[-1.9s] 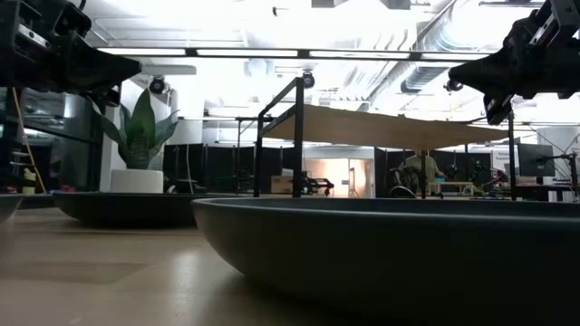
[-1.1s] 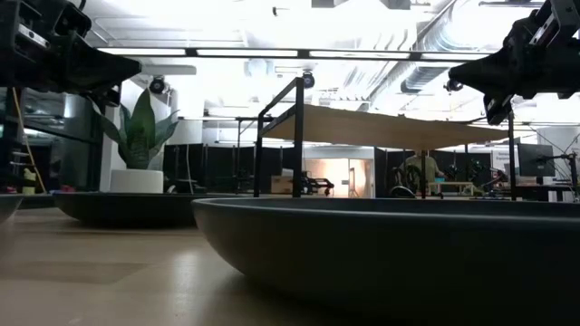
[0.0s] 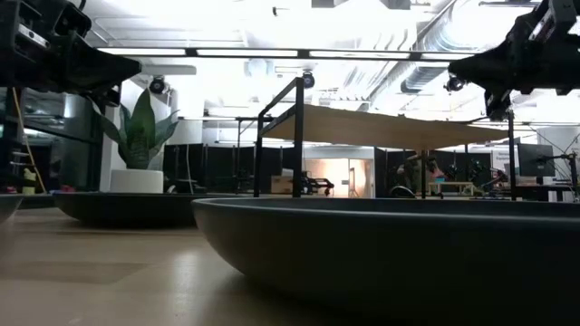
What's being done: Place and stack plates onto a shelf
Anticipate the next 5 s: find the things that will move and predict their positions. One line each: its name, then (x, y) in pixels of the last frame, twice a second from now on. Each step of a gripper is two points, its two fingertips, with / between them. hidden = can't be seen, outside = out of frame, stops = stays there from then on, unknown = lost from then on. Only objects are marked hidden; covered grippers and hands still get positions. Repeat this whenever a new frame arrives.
dark grey plate: (419, 256) (419, 256) (419, 256) (419, 256) (419, 256) (471, 249) (508, 202) (487, 14) (448, 56) (419, 92) (426, 101)
robot's right gripper: (449, 67)/(449, 67) (449, 26)/(444, 38) (498, 142)/(499, 162) (486, 159)/(489, 184) (493, 213)/(492, 221) (505, 244)/(504, 244) (524, 184)/(524, 184) (458, 37)/(458, 37) (436, 55)/(436, 55) (460, 90)/(460, 90) (462, 109)/(462, 109)

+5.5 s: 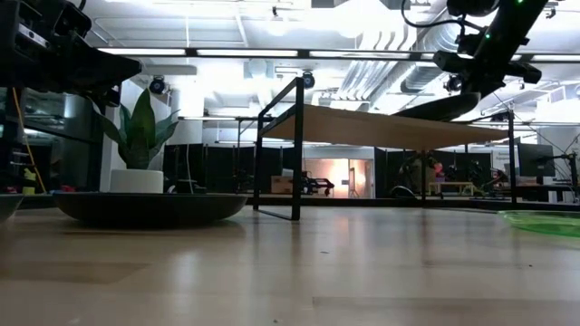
robot's right gripper: (460, 108)/(460, 108) (460, 108)/(461, 108) (448, 110)/(459, 110) (413, 54)/(416, 64) (482, 72)/(477, 88) (575, 136)/(563, 147) outside outside outside outside outside

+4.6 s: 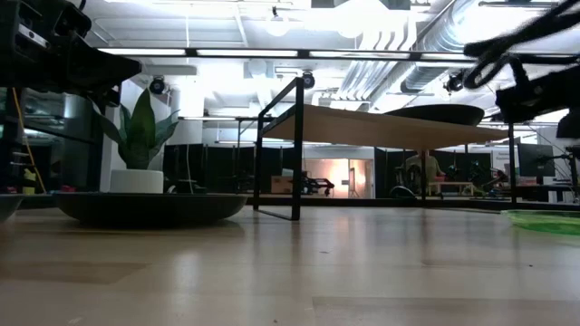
translucent green plate: (556, 222) (559, 216) (559, 222) (558, 222) (559, 222) (560, 222) (555, 218) (538, 218) (535, 223) (524, 225) (500, 228)
robot's right gripper: outside outside (556, 162)/(556, 162) (541, 183)/(544, 181) (532, 218)/(544, 210) (538, 237)/(551, 227) (550, 227)/(550, 226) (531, 171)/(531, 171) (510, 101)/(510, 101) (567, 226)/(567, 226) (491, 217)/(491, 217)

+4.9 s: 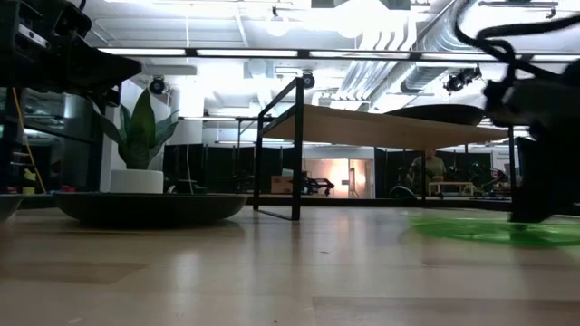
dark grey plate: (432, 116) (432, 116) (432, 116) (432, 116) (432, 116) (432, 116) (432, 116) (426, 118) (420, 119) stops
translucent green plate: (503, 228) (487, 227) (487, 227) (486, 227) (485, 227) (491, 200) (435, 99) (372, 63) (348, 75) (336, 80) (327, 97)
robot's right gripper: (508, 226)/(508, 226) (511, 180)/(511, 180) (498, 179)/(500, 181) (501, 199)/(510, 218) (515, 223)/(522, 235) (517, 180)/(517, 180) (438, 82)/(438, 82) (411, 71)/(411, 71) (380, 79)/(380, 79) (363, 60)/(363, 60) (350, 90)/(350, 90)

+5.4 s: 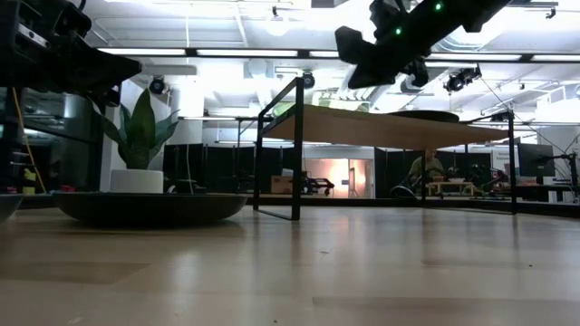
robot's right gripper: (349, 84)/(349, 84) (331, 90)/(331, 90) (321, 108)/(321, 108) (324, 115)/(324, 115) (326, 118)/(326, 118) (330, 120)/(330, 120) (371, 92)/(371, 92) (411, 130)/(411, 130) (419, 135)/(419, 135) (423, 130)/(423, 130) (434, 88)/(434, 88)

